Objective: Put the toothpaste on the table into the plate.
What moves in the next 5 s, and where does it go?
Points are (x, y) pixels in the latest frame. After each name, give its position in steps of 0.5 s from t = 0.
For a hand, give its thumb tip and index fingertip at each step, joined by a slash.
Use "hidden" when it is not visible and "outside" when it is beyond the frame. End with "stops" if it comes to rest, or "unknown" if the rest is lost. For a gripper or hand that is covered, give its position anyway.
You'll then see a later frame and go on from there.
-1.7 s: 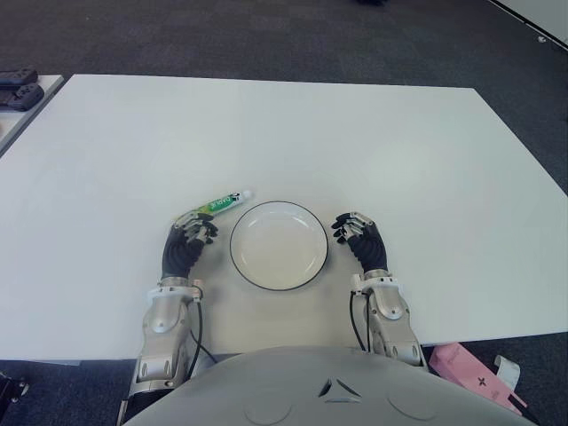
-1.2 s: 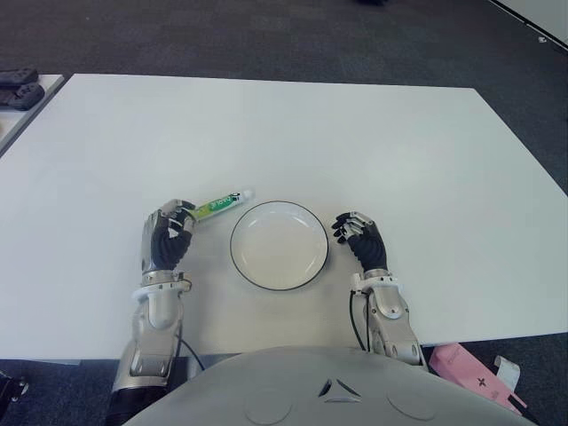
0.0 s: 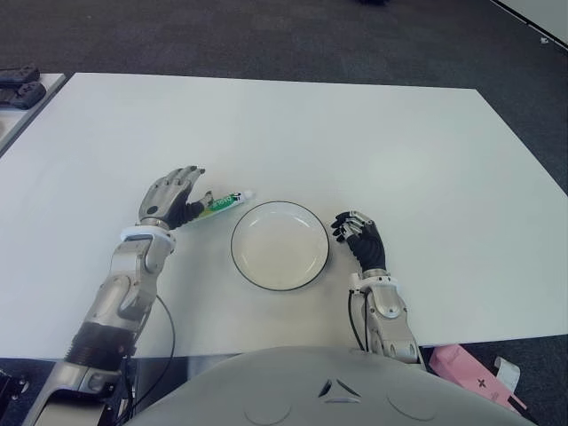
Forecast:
green toothpaste tube: (214, 207) (214, 207) (215, 204) (214, 206) (212, 209) (211, 212) (211, 212) (211, 212) (209, 210) (205, 209) (200, 208)
left robot hand: (210, 193)/(205, 170) (219, 203)/(216, 179) (224, 210)/(222, 188) (224, 216)/(225, 194) (224, 223)/(227, 199) (222, 226)/(228, 202) (220, 225)/(228, 203) (218, 222)/(228, 203) (216, 215)/(225, 201) (212, 209)/(220, 199) (208, 205)/(214, 197)

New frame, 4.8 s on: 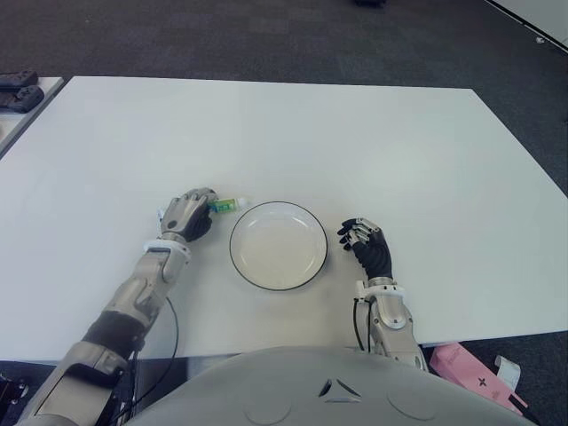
green toothpaste tube: (203, 209) (196, 208) (188, 207) (186, 205) (185, 203) (206, 202) (233, 201) (260, 207) (286, 225) (300, 234) (305, 237)
left robot hand: (210, 206)/(217, 198) (204, 205)/(209, 196) (198, 203)/(200, 194) (196, 202)/(197, 191) (195, 200)/(194, 188) (215, 201)/(218, 188) (240, 203)/(248, 189) (265, 212)/(277, 197) (289, 230)/(303, 217) (302, 239)/(316, 227) (308, 241)/(322, 229)

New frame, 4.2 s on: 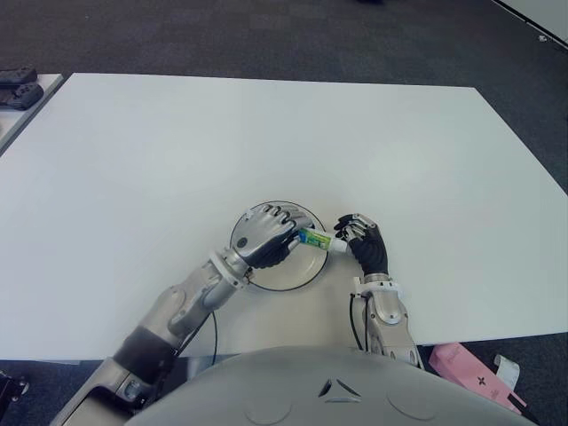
green toothpaste tube: (296, 232) (302, 235) (308, 238) (309, 238) (310, 238) (313, 249) (313, 256) (311, 255) (304, 251) (284, 247) (267, 243)
white plate with dark rim: (280, 245) (280, 243) (281, 241) (280, 241) (281, 241) (281, 242) (278, 244) (276, 244) (270, 243) (265, 244) (262, 244)
left robot hand: (299, 238)/(313, 225) (305, 240)/(318, 228) (310, 242)/(324, 230) (311, 242)/(324, 230) (312, 244)/(326, 216) (315, 250)/(321, 204) (315, 254)/(317, 206) (312, 251)/(313, 203) (307, 244)/(303, 197) (288, 226)/(263, 172) (268, 211)/(223, 151)

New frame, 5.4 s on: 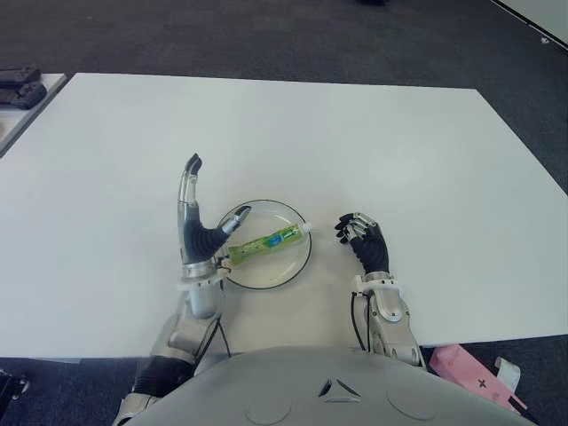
left robot hand: (251, 208)/(196, 154) (242, 204)/(182, 147) (220, 194)/(175, 156) (182, 190)/(169, 176) (168, 196)/(167, 188) (173, 205)/(170, 195) (180, 211)/(177, 199) (194, 207)/(194, 196) (205, 207)/(208, 197) (210, 208)/(215, 198) (212, 207)/(217, 197)

